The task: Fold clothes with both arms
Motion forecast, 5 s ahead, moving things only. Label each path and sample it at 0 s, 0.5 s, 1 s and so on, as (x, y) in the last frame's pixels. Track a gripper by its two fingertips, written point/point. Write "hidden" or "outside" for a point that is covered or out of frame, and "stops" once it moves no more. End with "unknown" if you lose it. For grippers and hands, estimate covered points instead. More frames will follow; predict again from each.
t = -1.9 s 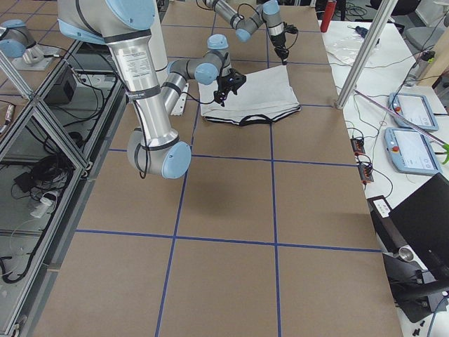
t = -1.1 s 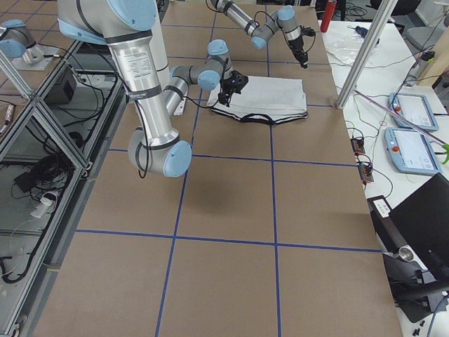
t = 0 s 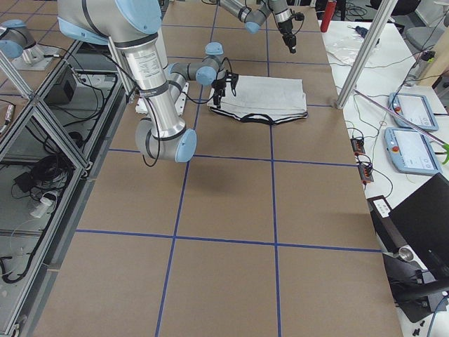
robot's left gripper: (292, 53)/(294, 54) (292, 53)/(294, 53) (291, 52)/(293, 53) (290, 52)/(292, 52) (289, 51)/(292, 52) (288, 50)/(290, 51) (288, 50)/(290, 51) (287, 49)/(289, 50) (286, 49)/(288, 49) (285, 49)/(287, 49) (257, 59)/(260, 59)
robot's right gripper: (222, 97)/(219, 107) (220, 101)/(219, 111) (220, 108)/(220, 118) (224, 97)/(218, 107) (226, 92)/(215, 102) (220, 96)/(209, 105) (220, 98)/(209, 107) (218, 101)/(210, 108) (214, 105)/(213, 106) stops

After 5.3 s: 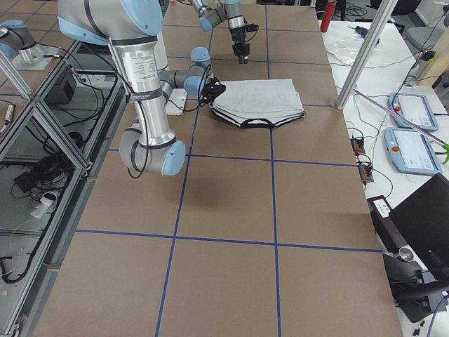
robot's left gripper: (239, 65)/(244, 66) (218, 76)/(224, 78) (208, 80)/(214, 82) (204, 82)/(209, 84) (205, 83)/(208, 84) (206, 83)/(206, 83) (204, 77)/(204, 77) (203, 67)/(203, 67) (220, 56)/(220, 56) (247, 55)/(247, 55) (260, 59)/(260, 59)
robot's right gripper: (213, 105)/(212, 105) (213, 104)/(212, 105) (212, 103)/(211, 104) (212, 104)/(211, 104) (212, 103)/(211, 104) (211, 104)/(210, 104) (210, 100)/(209, 101) (206, 94)/(205, 95) (224, 85)/(223, 86) (249, 86)/(248, 87) (262, 90)/(260, 91)

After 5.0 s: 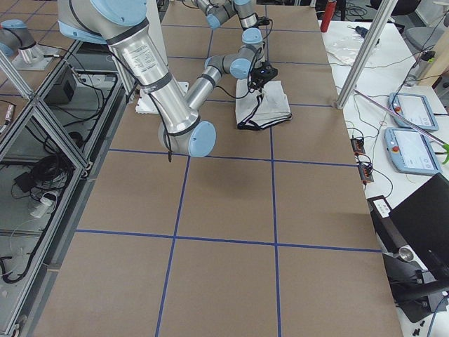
robot's left gripper: (260, 59)/(260, 59) (270, 63)/(271, 63) (282, 59)/(285, 59) (284, 47)/(286, 49) (286, 18)/(285, 21) outside/(278, 0) outside outside outside outside outside
robot's right gripper: (261, 90)/(260, 91) (273, 99)/(271, 101) (296, 98)/(287, 110) (305, 119)/(298, 133) (298, 153)/(297, 170) (283, 185)/(285, 207) (258, 198)/(259, 221) (250, 203)/(250, 226) stops

